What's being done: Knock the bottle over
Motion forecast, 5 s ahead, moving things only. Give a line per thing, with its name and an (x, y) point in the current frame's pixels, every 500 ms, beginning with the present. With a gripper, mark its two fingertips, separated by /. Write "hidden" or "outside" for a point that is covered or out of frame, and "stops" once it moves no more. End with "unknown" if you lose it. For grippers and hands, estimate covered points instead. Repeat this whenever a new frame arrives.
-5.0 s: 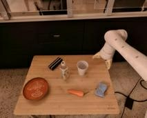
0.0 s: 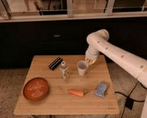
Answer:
robot's right gripper: (90, 67)/(86, 65) (88, 67)/(84, 66) (86, 69)/(81, 67) (84, 69)/(80, 68) (82, 69)/(78, 68) (81, 69)/(77, 68) (80, 68)/(76, 67) (78, 68)/(74, 68) (77, 69)/(72, 68) (75, 69)/(71, 68) (73, 69)/(69, 68)

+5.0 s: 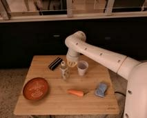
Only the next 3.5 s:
small labeled bottle with white cap: (65, 71) (64, 71) (63, 71) (63, 70) (62, 70) (62, 70) stops
robot's right gripper: (73, 69)/(69, 68) (72, 68)/(68, 68) (71, 68)/(67, 68) (70, 68)/(65, 68) (69, 68)/(65, 68) (69, 68)/(65, 68) (66, 69)/(62, 70) (55, 68)/(51, 69)

